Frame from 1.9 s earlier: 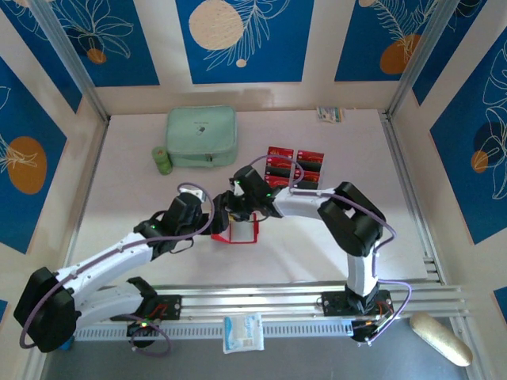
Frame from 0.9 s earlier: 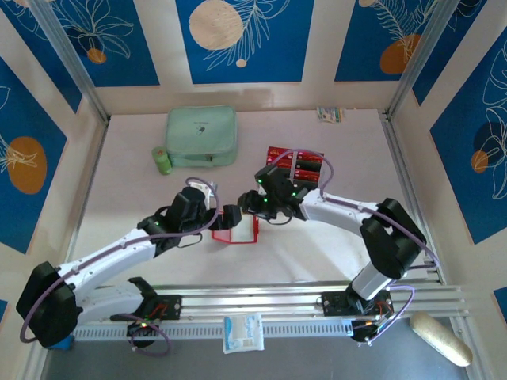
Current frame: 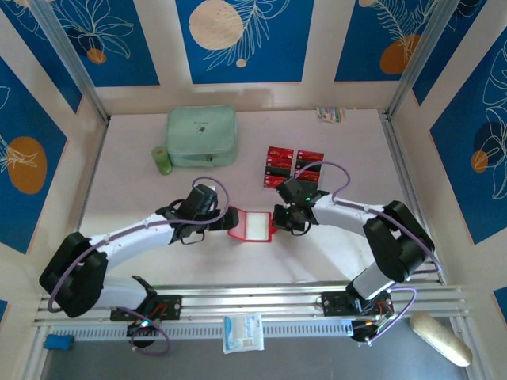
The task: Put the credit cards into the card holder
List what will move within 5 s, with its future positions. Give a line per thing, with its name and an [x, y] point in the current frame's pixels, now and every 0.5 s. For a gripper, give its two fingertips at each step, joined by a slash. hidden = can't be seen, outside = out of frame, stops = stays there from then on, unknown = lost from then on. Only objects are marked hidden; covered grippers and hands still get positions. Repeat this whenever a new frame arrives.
red credit card: [276, 183] [276, 183] [276, 183] [276, 183] [276, 183] [276, 183] [276, 184] hidden hidden [261, 217] [257, 220]
robot's left gripper: [208, 219]/[234, 218] [209, 220]/[235, 218] [214, 213]/[240, 212] [214, 214]/[240, 214] [215, 214]/[240, 214] [215, 213]/[240, 213] [214, 214]/[240, 213] [214, 213]/[240, 213] [218, 204]/[244, 209] [212, 210]/[238, 220] [203, 218]/[229, 227]
robot's right gripper: [278, 224]/[279, 224] [281, 198]/[293, 200] [275, 176]/[283, 171] [277, 175]/[282, 170] [276, 175]/[280, 169] [273, 180]/[276, 175] [274, 179]/[275, 178] [271, 174]/[271, 173] [272, 161]/[273, 161] [267, 210]/[268, 210] [265, 215]/[265, 215]

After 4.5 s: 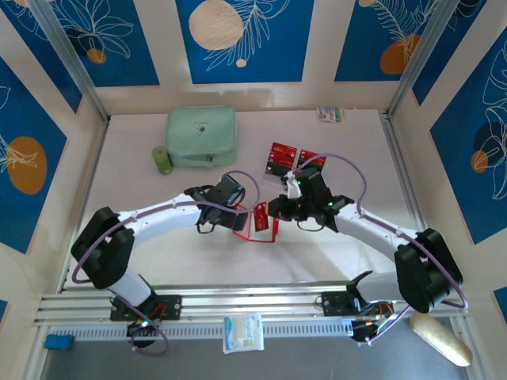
red credit card: [261, 217] [257, 220] [256, 218] [253, 220] [253, 222] [253, 225] [252, 227] [249, 227] [247, 227] [247, 227] [242, 227]
robot's left gripper: [212, 210]/[239, 220] [203, 218]/[229, 227] [201, 222]/[227, 231] [201, 223]/[227, 231] [201, 223]/[227, 231] [201, 223]/[227, 231] [201, 223]/[227, 231] [201, 223]/[227, 231] [200, 219]/[227, 226] [194, 222]/[221, 228] [194, 222]/[221, 228]
robot's right gripper: [267, 210]/[268, 210] [265, 215]/[265, 215] [263, 213]/[264, 214] [261, 215]/[261, 215] [261, 217]/[262, 217] [261, 220]/[261, 220] [261, 223]/[262, 223] [255, 222]/[255, 222] [253, 219]/[261, 221] [252, 222]/[253, 222] [244, 225]/[244, 225]

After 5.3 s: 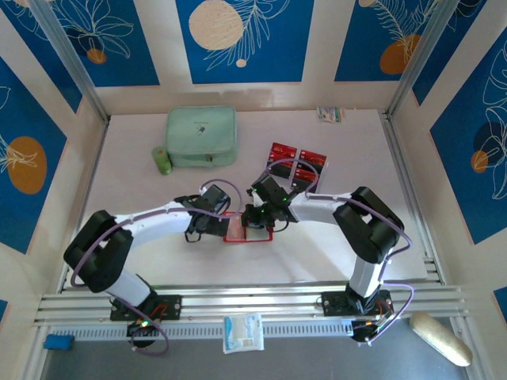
robot's left gripper: [192, 221]/[219, 226] [189, 220]/[216, 224] [189, 221]/[217, 225] [190, 221]/[217, 225] [187, 210]/[215, 211] [217, 208]/[245, 210] [224, 221]/[250, 223] [222, 224]/[249, 227] stops
robot's right gripper: [244, 223]/[244, 223] [247, 221]/[247, 221] [245, 224]/[246, 224] [244, 224]/[244, 224] [258, 207]/[259, 207] [259, 212]/[259, 212] [263, 215]/[264, 215] [264, 216]/[265, 216] [263, 216]/[264, 216] [255, 217]/[255, 217] [257, 215]/[264, 217]

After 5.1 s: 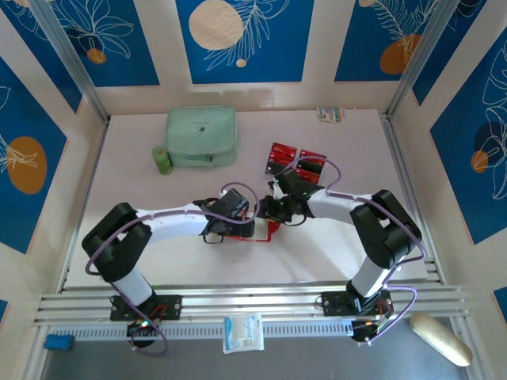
robot's left gripper: [222, 226]/[248, 229] [222, 226]/[248, 229] [221, 225]/[248, 228] [217, 216]/[244, 217] [202, 212]/[229, 211] [198, 214]/[226, 213] [203, 216]/[230, 216] stops
robot's right gripper: [257, 214]/[265, 216] [257, 216]/[266, 218] [254, 215]/[262, 218] [247, 214]/[255, 217] [231, 209]/[239, 212] [223, 213]/[232, 216] [249, 177]/[256, 181] [294, 177]/[302, 176] [303, 182]/[309, 178] stops

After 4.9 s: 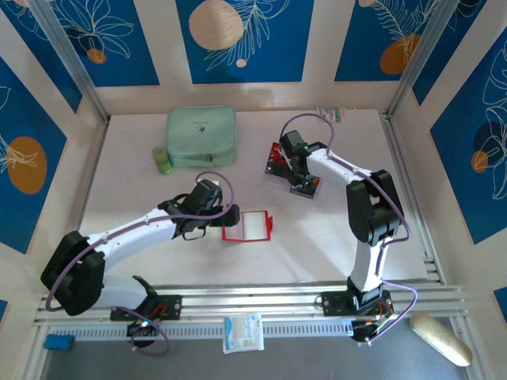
black credit card: [303, 190] [302, 190] [299, 190] [296, 186] [292, 182] [269, 191] [253, 212] [249, 217] stops
robot's left gripper: [206, 214]/[233, 214] [206, 214]/[233, 214] [206, 214]/[233, 214] [207, 213]/[234, 213] [207, 213]/[233, 213] [205, 216]/[232, 218] [201, 220]/[228, 224] [196, 225]/[223, 229] [194, 226]/[222, 231] [194, 226]/[221, 231] [203, 220]/[230, 224]
robot's right gripper: [300, 182]/[307, 177] [300, 184]/[306, 180] [300, 184]/[300, 183] [295, 187]/[295, 186] [294, 178]/[295, 178] [274, 181]/[275, 181] [261, 211]/[261, 211] [258, 213]/[259, 213] [257, 214]/[257, 215] stops

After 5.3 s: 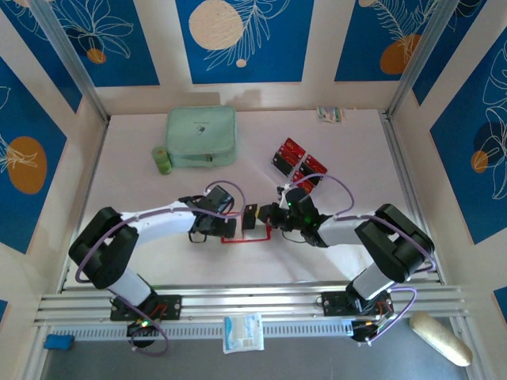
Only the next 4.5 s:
black credit card: [250, 217] [252, 215] [249, 218] [248, 222] [248, 225] [247, 227] [245, 227] [242, 227] [242, 227] [234, 227]
robot's left gripper: [201, 225]/[228, 229] [200, 226]/[227, 230] [200, 226]/[227, 230] [200, 226]/[227, 230] [200, 226]/[227, 230] [200, 226]/[227, 230] [200, 226]/[227, 230] [196, 219]/[224, 219] [190, 228]/[217, 228] [189, 229]/[217, 230]
robot's right gripper: [258, 213]/[258, 213] [260, 211]/[260, 211] [257, 214]/[257, 215] [256, 218]/[256, 218] [257, 221]/[257, 221] [256, 224]/[256, 224] [250, 223]/[250, 223] [250, 219]/[255, 220] [248, 223]/[249, 223] [241, 226]/[241, 226]

